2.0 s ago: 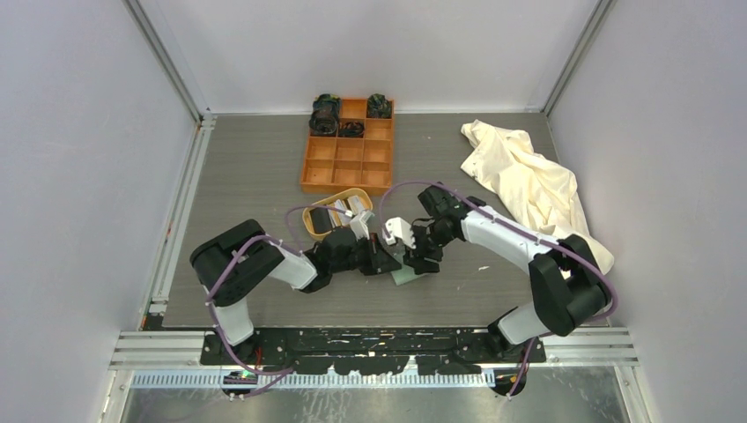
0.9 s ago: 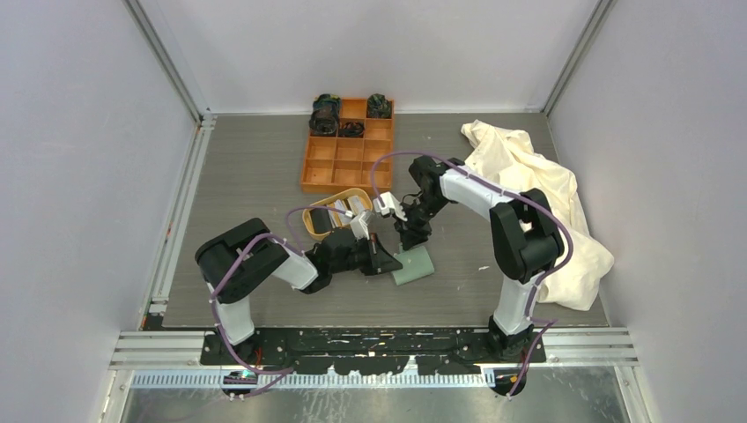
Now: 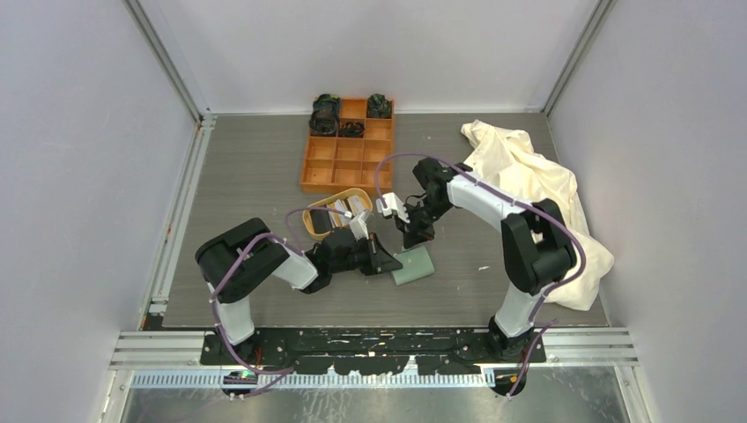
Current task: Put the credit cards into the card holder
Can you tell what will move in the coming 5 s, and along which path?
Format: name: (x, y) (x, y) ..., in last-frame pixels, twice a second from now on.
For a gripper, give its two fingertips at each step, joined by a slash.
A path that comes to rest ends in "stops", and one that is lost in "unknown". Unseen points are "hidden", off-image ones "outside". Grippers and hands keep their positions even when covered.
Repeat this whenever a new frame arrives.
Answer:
robot's right gripper: (405, 246)/(405, 246) (409, 257)/(409, 257) (410, 255)/(409, 255) (411, 260)/(411, 260) (411, 265)/(411, 265) (411, 266)/(411, 265) (412, 265)/(412, 265) (414, 264)/(414, 264) (414, 267)/(414, 266) (414, 269)/(414, 268) (419, 278)/(419, 277)

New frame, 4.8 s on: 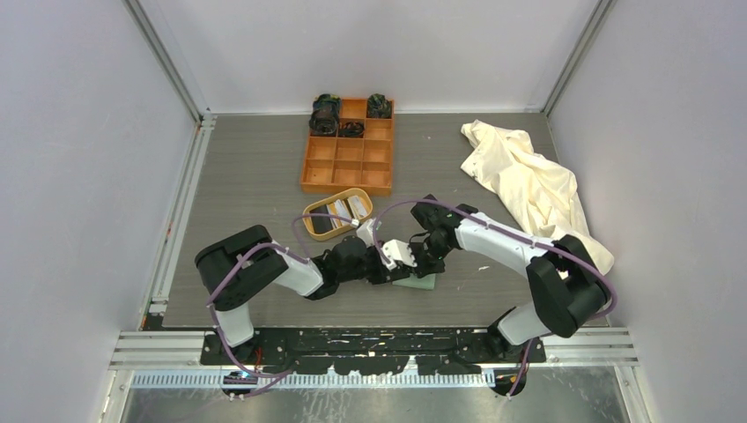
robot's right gripper: (419, 277)/(419, 277) (422, 281)/(421, 276) (417, 265)/(416, 250) (414, 254)/(414, 251) (415, 257)/(415, 256) (416, 265)/(416, 265) (417, 267)/(417, 267) (418, 270)/(418, 270) (416, 272)/(416, 270) (418, 285)/(416, 272) (419, 288)/(416, 272)

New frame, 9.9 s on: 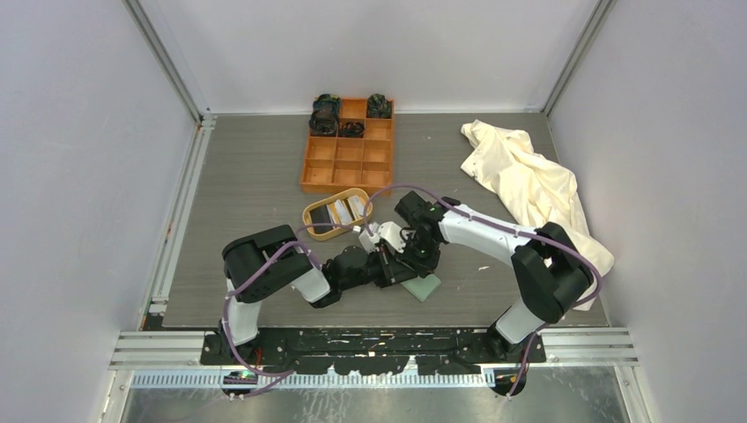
robot's left gripper: (416, 274)/(416, 274) (415, 275)/(415, 275) (413, 274)/(413, 274) (413, 274)/(413, 274) (401, 266)/(406, 266) (368, 260)/(386, 271) (393, 265)/(404, 280) (406, 270)/(406, 271) (402, 276)/(403, 276) (372, 277)/(399, 282) (407, 240)/(418, 255)
robot's right gripper: (421, 276)/(422, 275) (422, 275)/(422, 275) (416, 271)/(416, 270) (424, 266)/(425, 256) (427, 277)/(430, 255) (442, 285)/(439, 271) (448, 280)/(446, 271) (448, 276)/(447, 266) (438, 256)/(444, 239) (439, 251)/(454, 226) (451, 273)/(451, 259)

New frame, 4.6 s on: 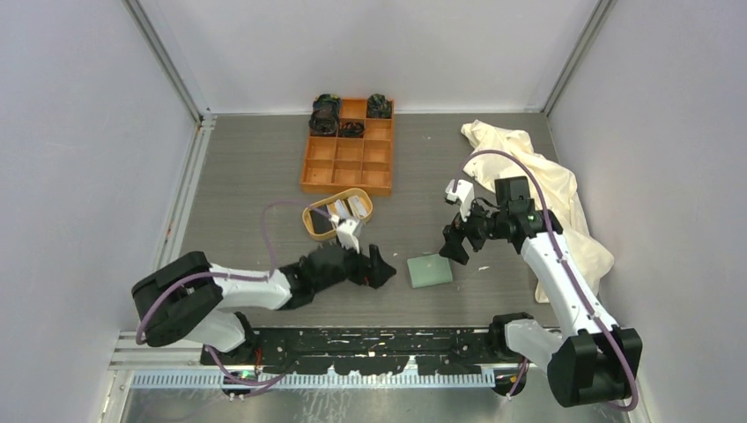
robot's left gripper: (373, 261)/(395, 270) (416, 239)/(423, 254) (419, 254)/(419, 271) (423, 240)/(424, 253) (429, 245)/(429, 255) (430, 248)/(430, 251) (429, 251)/(429, 252) (415, 242)/(415, 242) (411, 245)/(411, 245) (419, 247)/(419, 247) (422, 256)/(422, 256)
robot's right gripper: (441, 252)/(454, 227) (453, 275)/(451, 262) (454, 274)/(452, 265) (455, 276)/(453, 267) (455, 279)/(453, 270) (455, 279)/(453, 270) (455, 279)/(453, 271) (453, 288)/(449, 275) (452, 289)/(443, 261) (445, 283)/(431, 253) (436, 276)/(429, 256)

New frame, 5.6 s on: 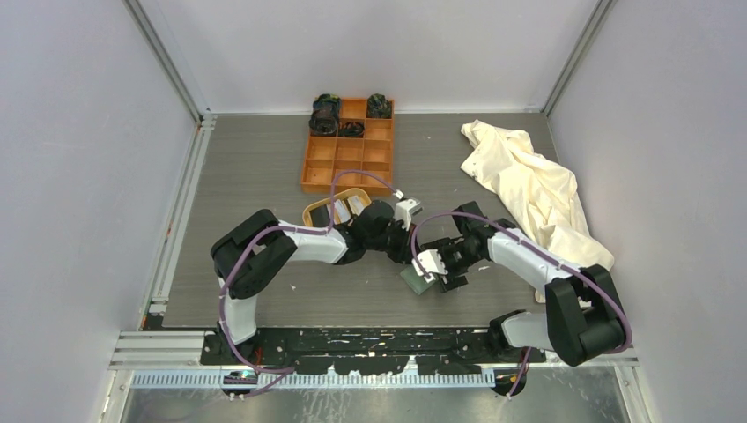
robot's left gripper: (424, 260)/(425, 260) (425, 262)/(425, 262) (426, 267)/(426, 268) (423, 271)/(423, 271) (422, 271)/(422, 272) (420, 272)/(422, 275) stops
robot's right gripper: (439, 284)/(428, 260) (444, 288)/(434, 263) (438, 287)/(432, 267) (434, 289)/(427, 269) stops

